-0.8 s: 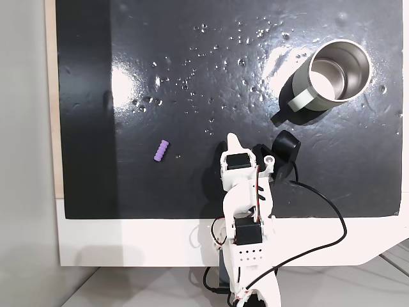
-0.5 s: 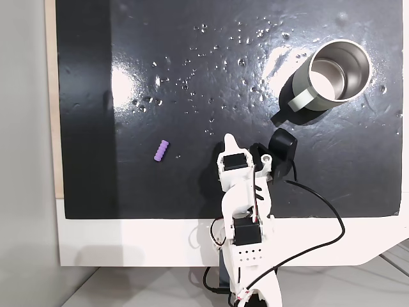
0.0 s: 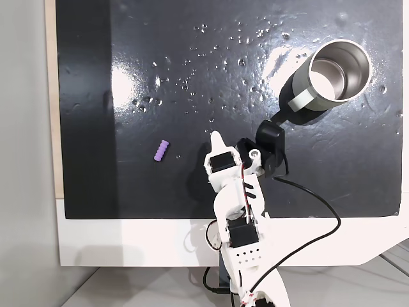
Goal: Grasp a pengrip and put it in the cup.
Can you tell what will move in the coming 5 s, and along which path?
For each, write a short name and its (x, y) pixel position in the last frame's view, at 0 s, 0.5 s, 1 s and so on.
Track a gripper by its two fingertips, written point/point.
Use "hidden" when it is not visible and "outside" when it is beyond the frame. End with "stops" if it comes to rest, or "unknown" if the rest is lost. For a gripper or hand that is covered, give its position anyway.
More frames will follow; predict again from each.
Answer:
purple pengrip: (162, 150) (162, 150) (162, 150) hidden hidden hidden hidden hidden hidden hidden (364, 65)
gripper: (221, 132)/(221, 132) (202, 98)/(202, 98) (168, 104)/(168, 104) (162, 132)/(157, 129) (170, 149)/(152, 141) (176, 157)/(157, 151) (174, 154)/(168, 152) (182, 144)/(181, 143) (276, 128)/(276, 127) (338, 94)/(338, 94) (358, 68)/(358, 67)

